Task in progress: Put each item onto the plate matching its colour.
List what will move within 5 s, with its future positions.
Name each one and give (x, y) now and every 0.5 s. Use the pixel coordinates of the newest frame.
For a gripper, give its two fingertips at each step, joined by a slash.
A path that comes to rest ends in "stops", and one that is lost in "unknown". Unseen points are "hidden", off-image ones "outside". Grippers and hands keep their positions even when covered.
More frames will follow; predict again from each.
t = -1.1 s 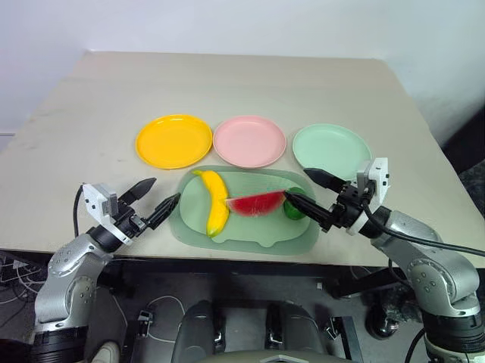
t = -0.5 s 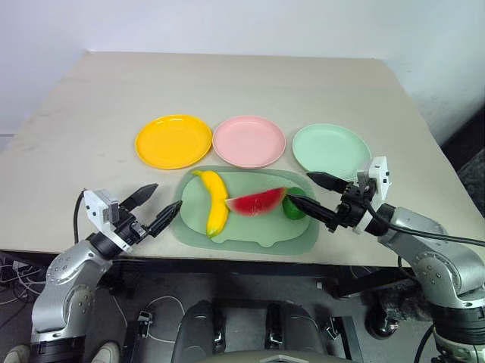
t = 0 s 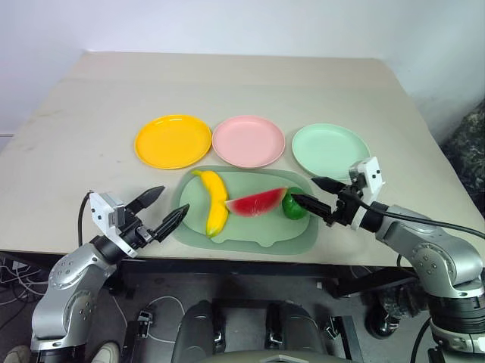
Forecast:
green lime: (295, 203) (295, 203) (308, 176) (323, 149) (326, 151) (320, 154) (320, 154) (320, 154) (320, 154) hidden hidden
red watermelon slice: (256, 203) (256, 203) (254, 200) (252, 200) (252, 200) (252, 200) (252, 199) (251, 198) (250, 186) (244, 159) (239, 132)
yellow banana: (215, 202) (215, 202) (214, 203) (212, 203) (212, 203) (212, 203) (212, 203) (212, 203) (211, 204) (208, 204) (205, 205)
left gripper: (164, 187)/(189, 204) (174, 184)/(197, 202) (173, 185)/(197, 202) (171, 186)/(195, 203) (166, 189)/(192, 206) (168, 184)/(194, 201) (175, 182)/(200, 200) (175, 185)/(200, 203) (172, 189)/(198, 206) stops
right gripper: (290, 194)/(311, 178) (278, 200)/(301, 188) (290, 179)/(315, 166) (305, 156)/(329, 143) (301, 158)/(323, 143) (271, 169)/(294, 158) (247, 196)/(270, 187) (237, 204)/(259, 192) (237, 200)/(254, 186) (234, 170)/(249, 158) (231, 140)/(244, 130)

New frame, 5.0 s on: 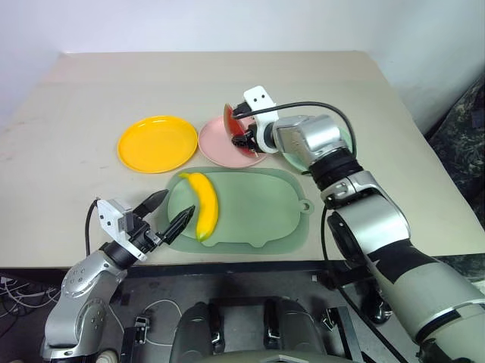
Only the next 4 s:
red watermelon slice: (239, 132) (237, 137) (238, 138) (240, 138) (246, 139) stops
yellow banana: (205, 205) (207, 205) (208, 204) (210, 204) (214, 203) (215, 201) (211, 190) (192, 163) (165, 134)
left gripper: (168, 190)/(195, 206) (167, 188)/(195, 203) (165, 186)/(194, 200) (168, 184)/(199, 197) (189, 184)/(220, 191) (202, 189)/(231, 194) (199, 187)/(219, 191) (183, 162)/(201, 165) (157, 132)/(174, 133)
right gripper: (231, 140)/(244, 130) (235, 152)/(250, 138) (243, 163)/(259, 144) (253, 173)/(271, 151) (271, 181)/(290, 161) (278, 180)/(299, 160) (275, 179)/(296, 160) (269, 177)/(289, 158) (261, 174)/(281, 155)

